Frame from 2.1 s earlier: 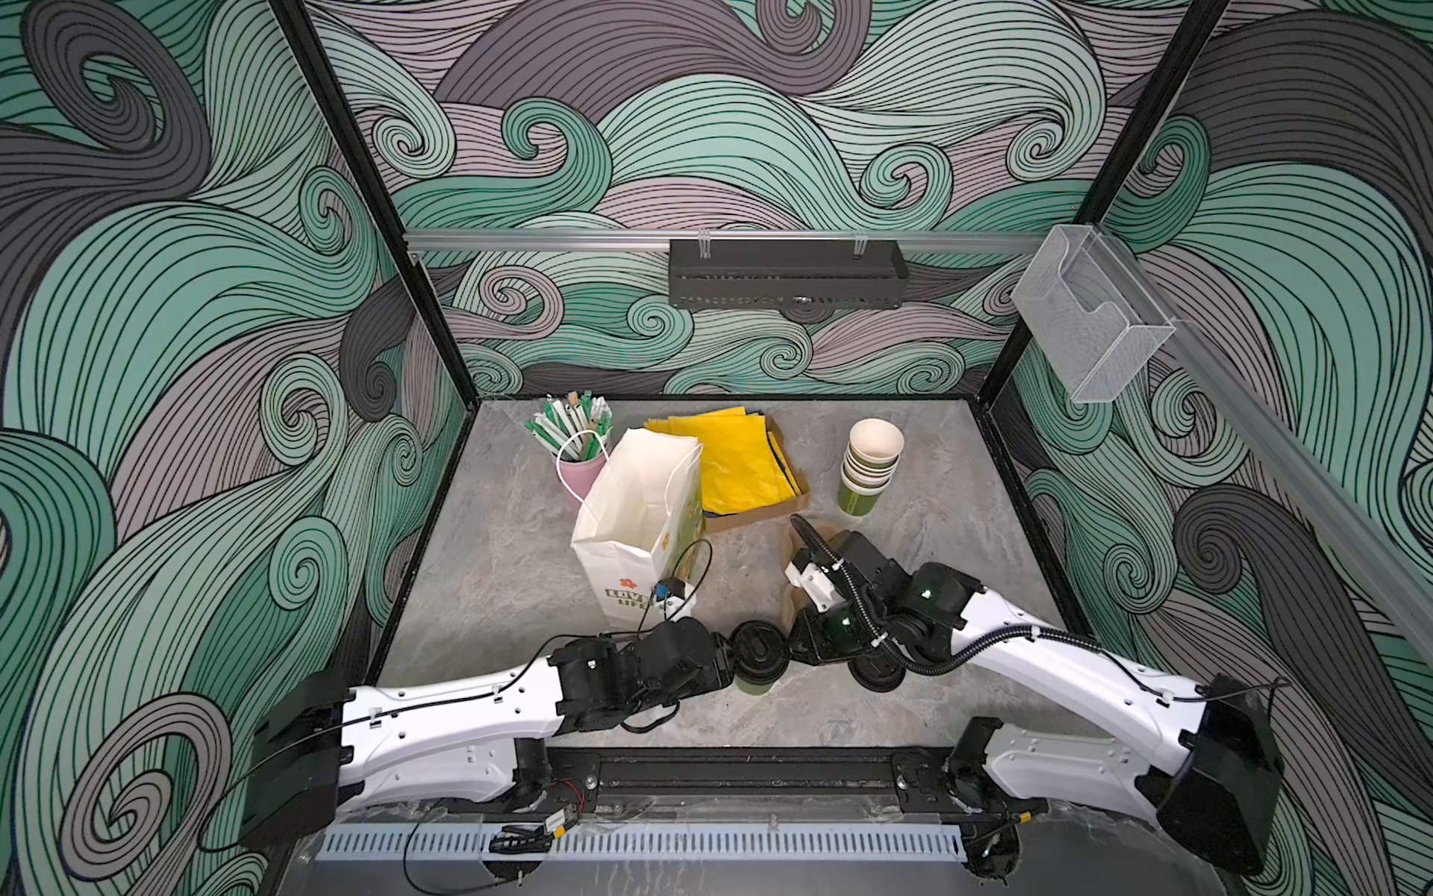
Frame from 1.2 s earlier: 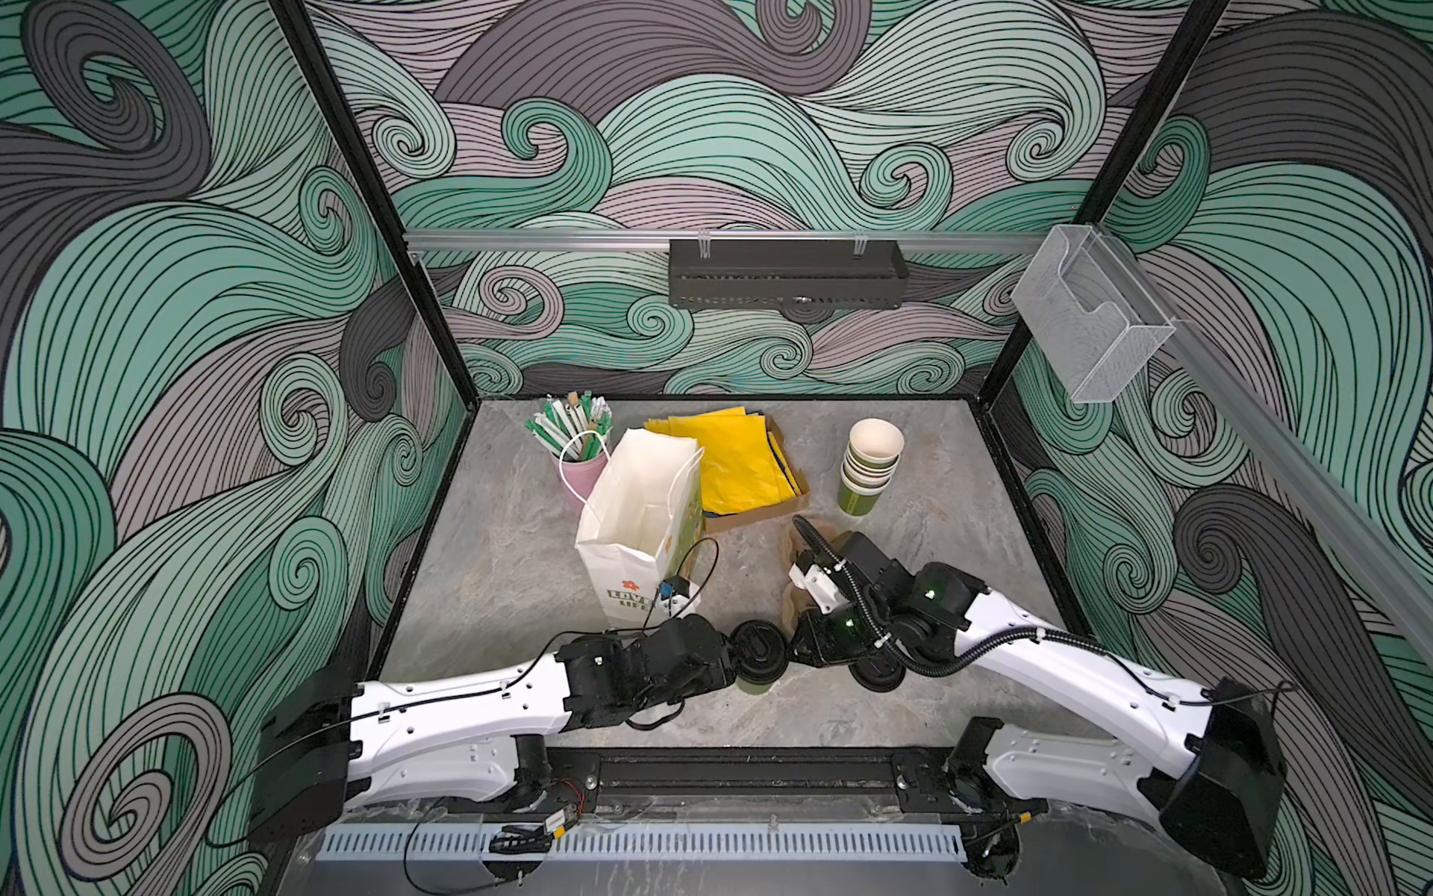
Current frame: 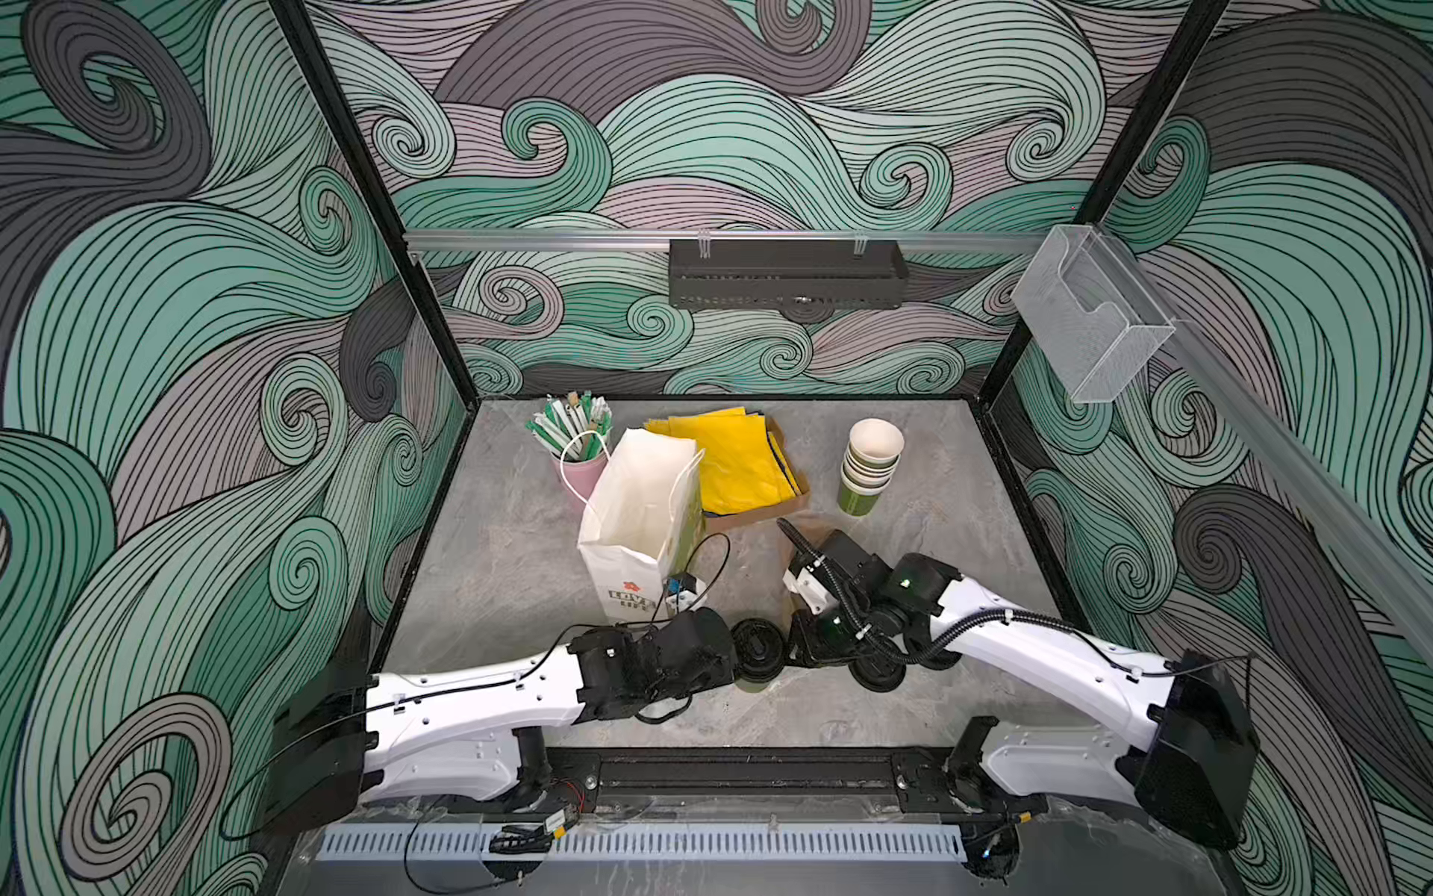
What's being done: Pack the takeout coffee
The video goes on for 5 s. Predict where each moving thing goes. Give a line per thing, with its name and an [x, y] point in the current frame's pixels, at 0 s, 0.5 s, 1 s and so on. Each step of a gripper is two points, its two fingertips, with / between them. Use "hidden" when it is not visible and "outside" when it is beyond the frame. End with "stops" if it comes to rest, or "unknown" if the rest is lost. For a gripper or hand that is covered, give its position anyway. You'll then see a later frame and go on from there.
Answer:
green coffee cup with black lid: [757, 656] [757, 656] [757, 656] [755, 656] [754, 656] [753, 654] [752, 639] [746, 616] stops
robot's left gripper: [726, 658]/[746, 652] [723, 655]/[748, 648] [714, 651]/[746, 651] [644, 565]/[675, 577] [514, 547]/[551, 542] [498, 572]/[536, 562] [498, 579]/[533, 566] [506, 577]/[543, 566] [515, 564]/[558, 558] [630, 449]/[691, 473] [799, 449]/[852, 479]
robot's right gripper: [785, 662]/[798, 661] [789, 648]/[817, 642] [793, 648]/[827, 636] [754, 675]/[801, 637] [740, 672]/[784, 637] [736, 661]/[776, 633] [740, 641]/[778, 620] [731, 613]/[772, 593] [724, 608]/[778, 583] [859, 497]/[912, 498] [892, 433]/[929, 446]

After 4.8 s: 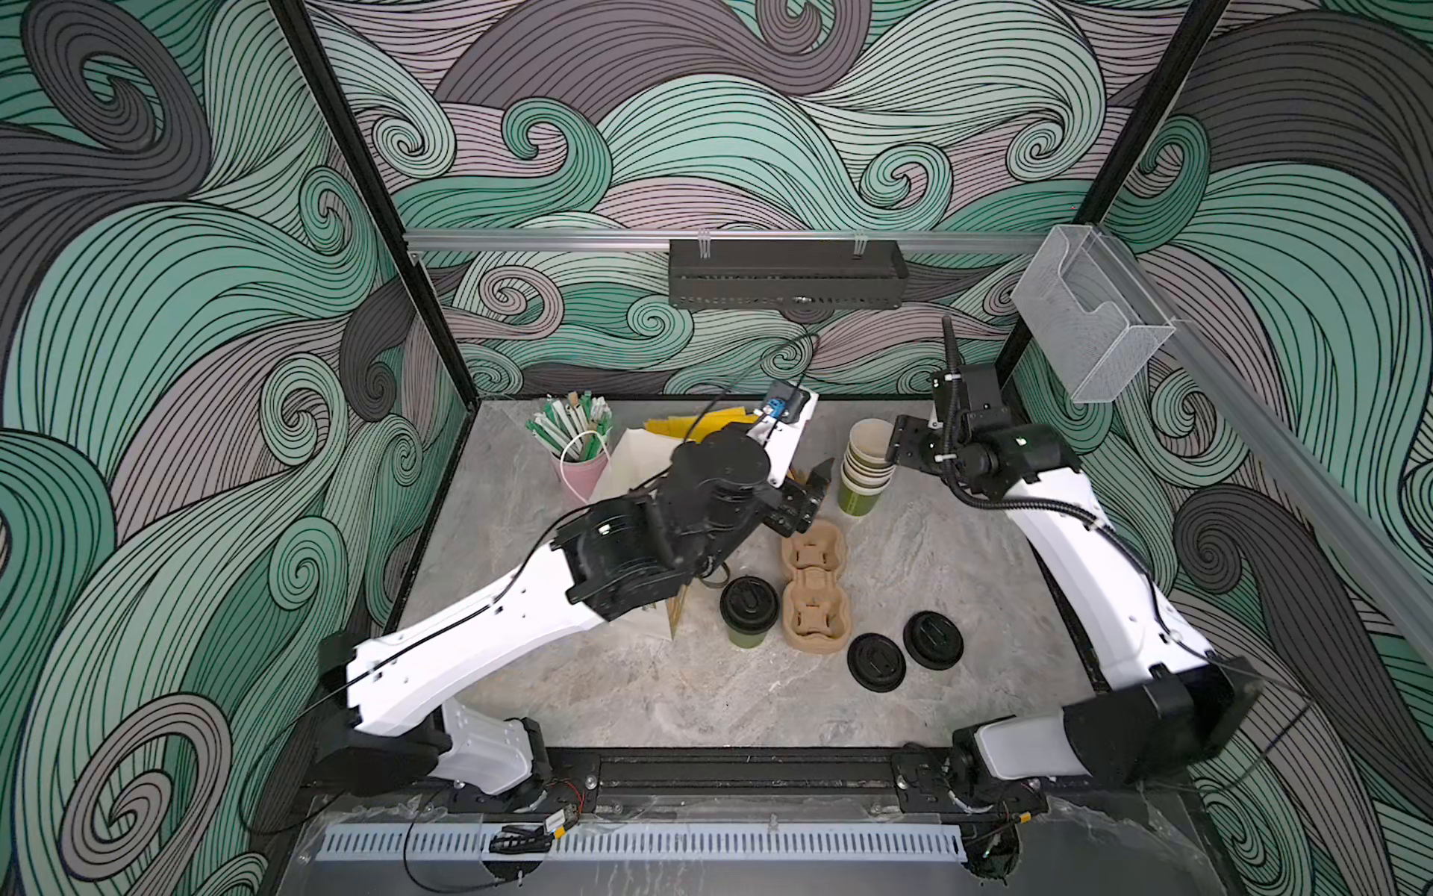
green paper cup: [871, 455] [871, 455] [871, 455] [871, 451] [878, 431] [887, 408] [812, 541] [738, 674] [714, 687] stops
robot's left gripper: [773, 429]/[829, 461] [807, 457]/[860, 482] [808, 464]/[861, 486] [790, 460]/[843, 480] [778, 454]/[832, 471] [755, 459]/[808, 475] [630, 516]/[679, 523] [539, 631]/[583, 618] [567, 627]/[610, 613] [603, 615]/[645, 604] [616, 612]/[657, 606]
robot's right gripper: [893, 440]/[937, 453] [890, 435]/[913, 443] [895, 441]/[903, 444] [898, 441]/[899, 442] [908, 427]/[910, 428] [922, 406]/[924, 406] [844, 568]/[846, 567] [749, 674]/[750, 672] [730, 660]/[732, 658] [739, 644]/[765, 626] [884, 646]/[931, 653]

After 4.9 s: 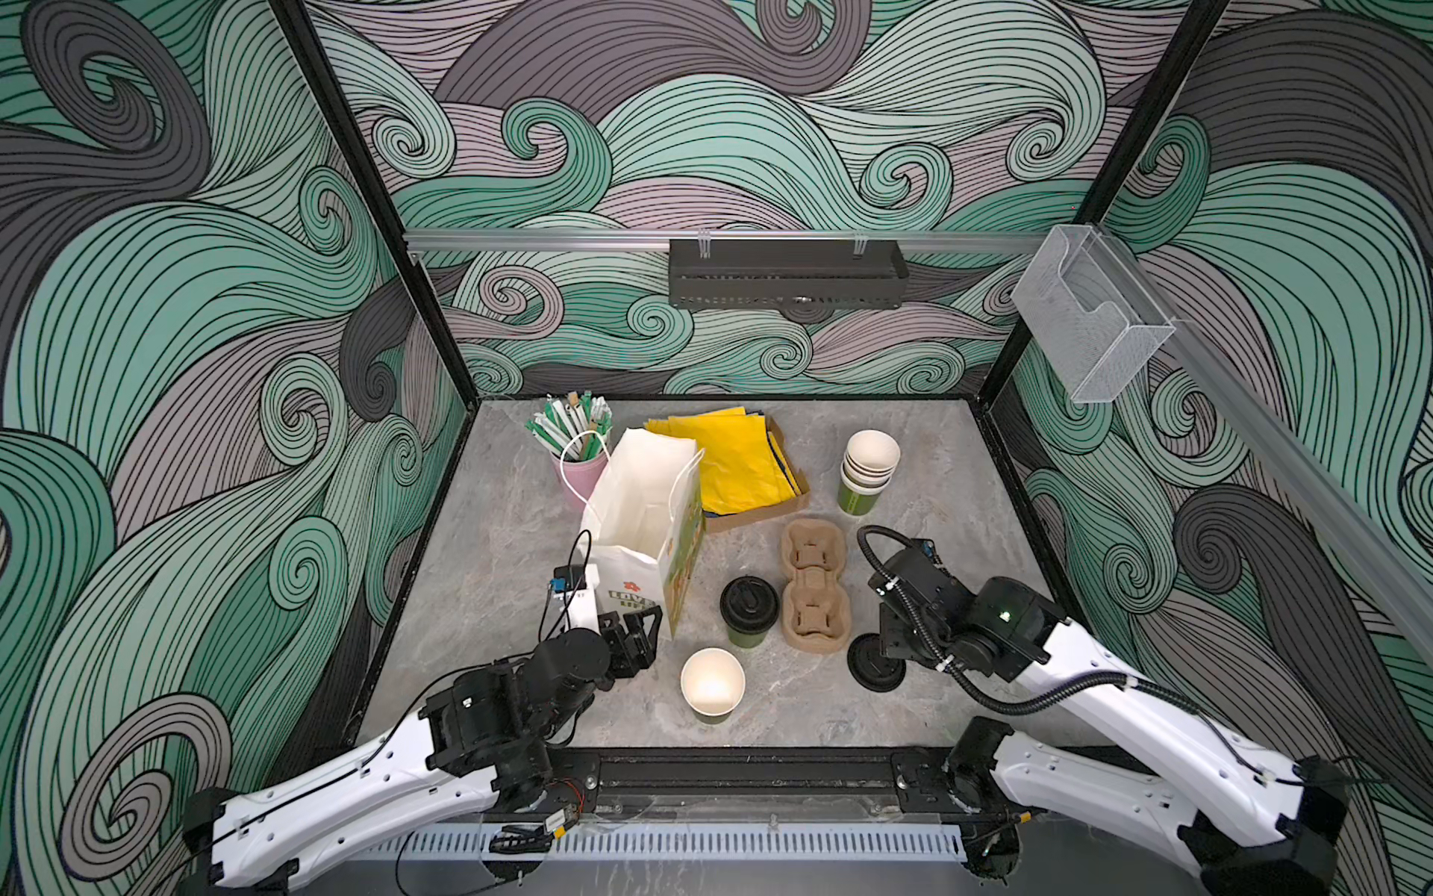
black plastic lid: [875, 661] [875, 661] [875, 661] [880, 661] [887, 652] [818, 656] [752, 666] [718, 678] stops
robot's left gripper: [618, 615]/[659, 610] [615, 610]/[656, 603] [615, 610]/[656, 603] [615, 610]/[656, 603] [613, 611]/[654, 604] [608, 619]/[648, 608] [575, 627]/[611, 609] [564, 632]/[602, 614] stops
robot's right gripper: [883, 631]/[922, 635] [860, 659]/[913, 670] [855, 657]/[905, 666] [860, 660]/[904, 667] [869, 647]/[911, 656] [822, 642]/[863, 630] [733, 681]/[764, 647] [707, 697]/[734, 657] stops

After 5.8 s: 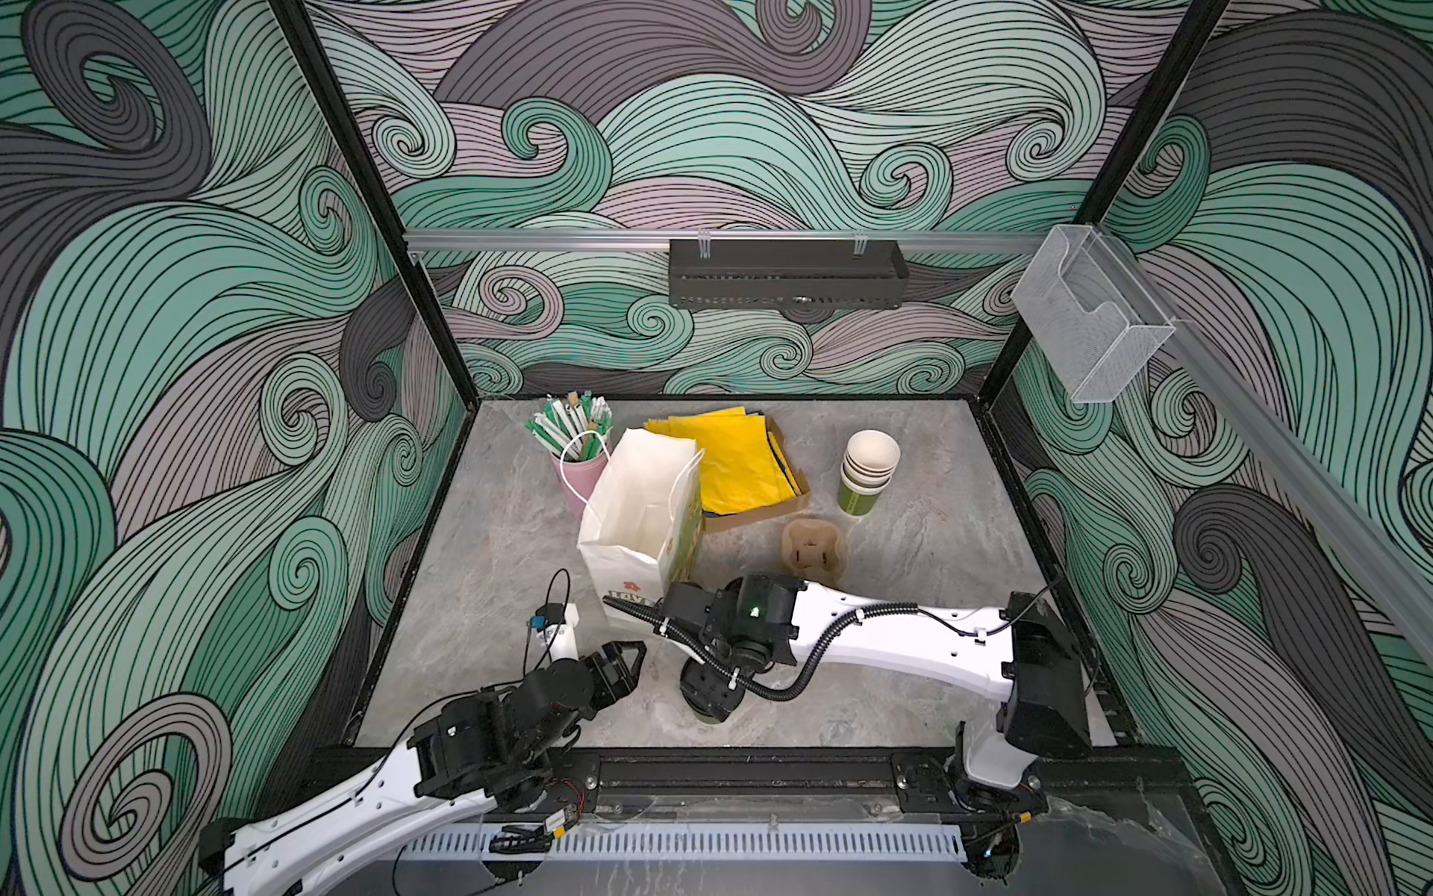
robot's left gripper: [611, 663]/[645, 647] [645, 673]/[674, 657] [664, 681]/[693, 668] [667, 687]/[695, 675] [667, 687]/[698, 675] [645, 670]/[672, 660] [661, 682]/[685, 676] [673, 682]/[692, 677] stops
robot's right gripper: [703, 705]/[728, 664] [702, 707]/[729, 662] [700, 706]/[727, 661] [698, 707]/[727, 659] [699, 692]/[731, 641] [771, 669]/[800, 657] [754, 671]/[768, 669] [747, 678]/[757, 677] stops

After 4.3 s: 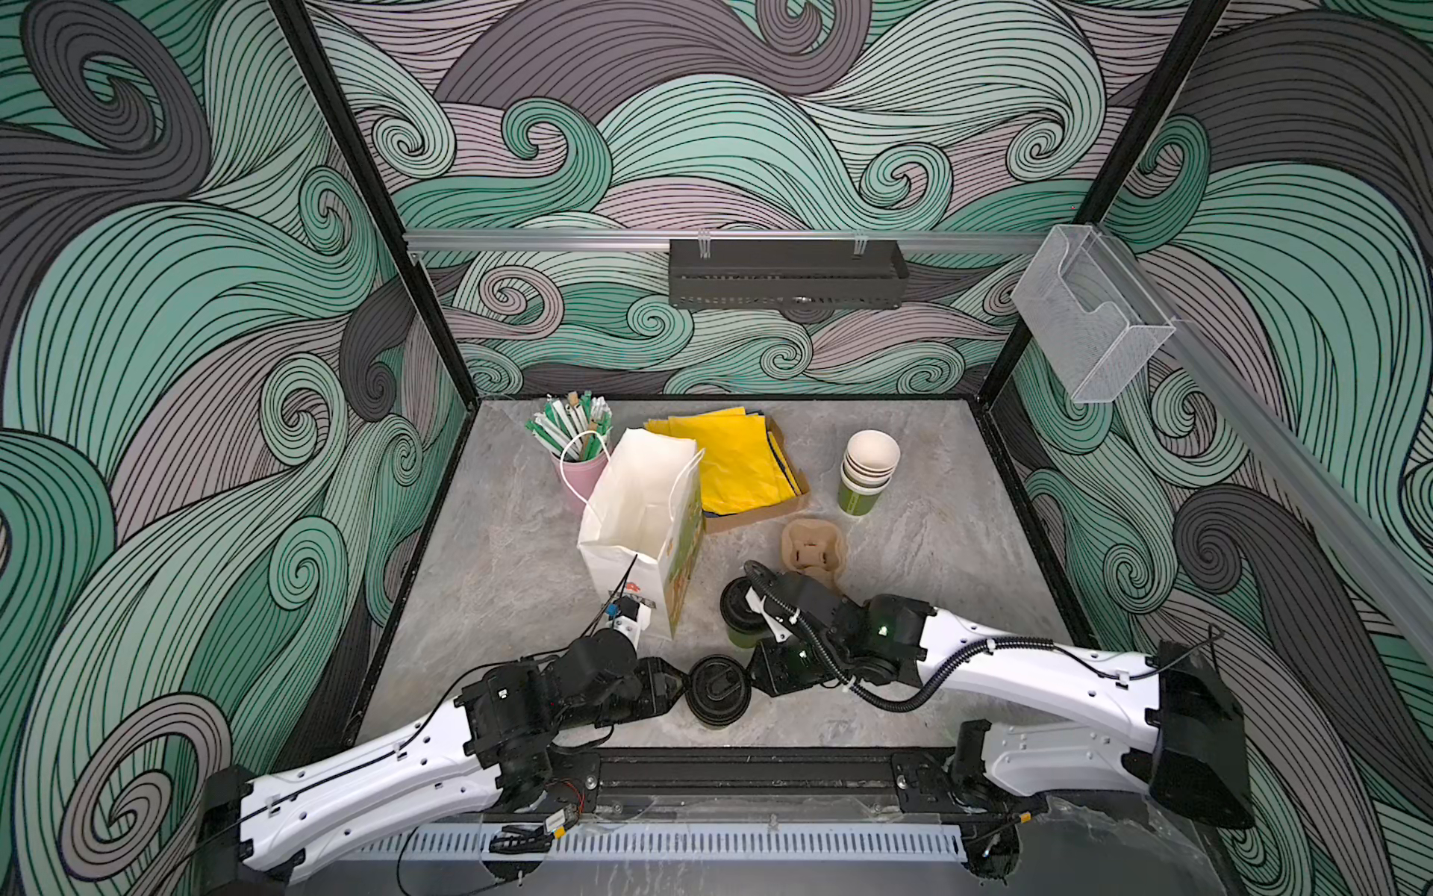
robot's right gripper: [745, 680]/[755, 678] [743, 680]/[751, 679] [743, 680]/[750, 678] [746, 673]/[759, 669] [745, 705]/[768, 696] [738, 713]/[761, 705] [738, 712]/[759, 705] [739, 709]/[763, 701] [748, 658]/[761, 655] stops

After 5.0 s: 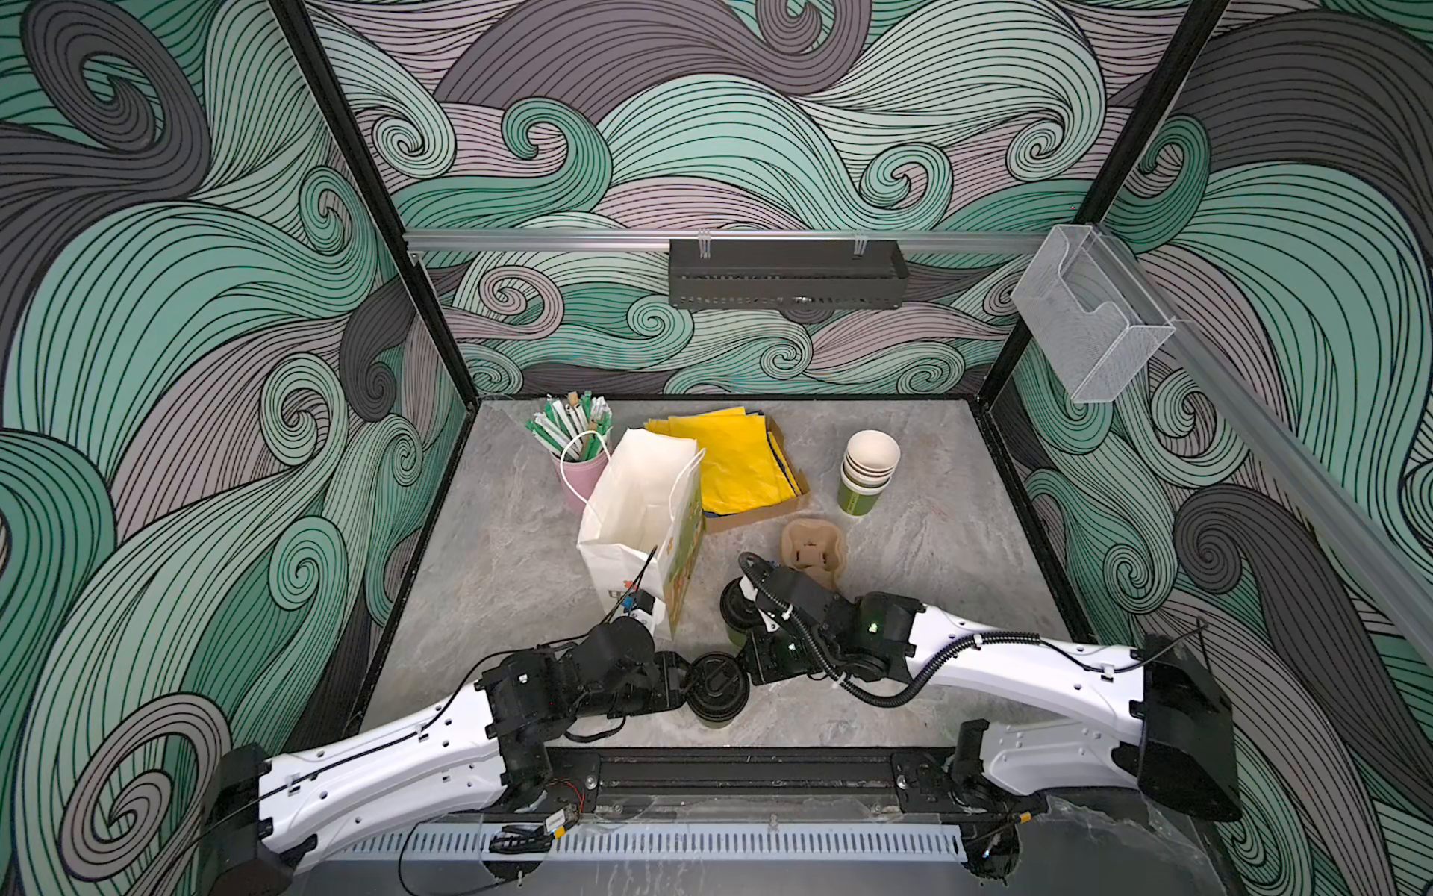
robot's left gripper: [684, 685]/[702, 682] [684, 685]/[702, 682] [684, 686]/[702, 682] [674, 682]/[709, 679] [643, 615]/[675, 617] [571, 475]/[625, 477] [537, 418]/[602, 416] [524, 422]/[584, 415] [475, 494]/[526, 464] [457, 541]/[502, 505] [475, 549]/[515, 512]
robot's right gripper: [739, 663]/[742, 662] [739, 665]/[742, 664] [738, 666]/[751, 664] [769, 627]/[789, 619] [816, 615]/[839, 609] [805, 576]/[833, 571] [780, 554]/[808, 550] [786, 535]/[815, 534] [809, 569]/[851, 572] [800, 572]/[835, 574] [799, 578]/[828, 579]

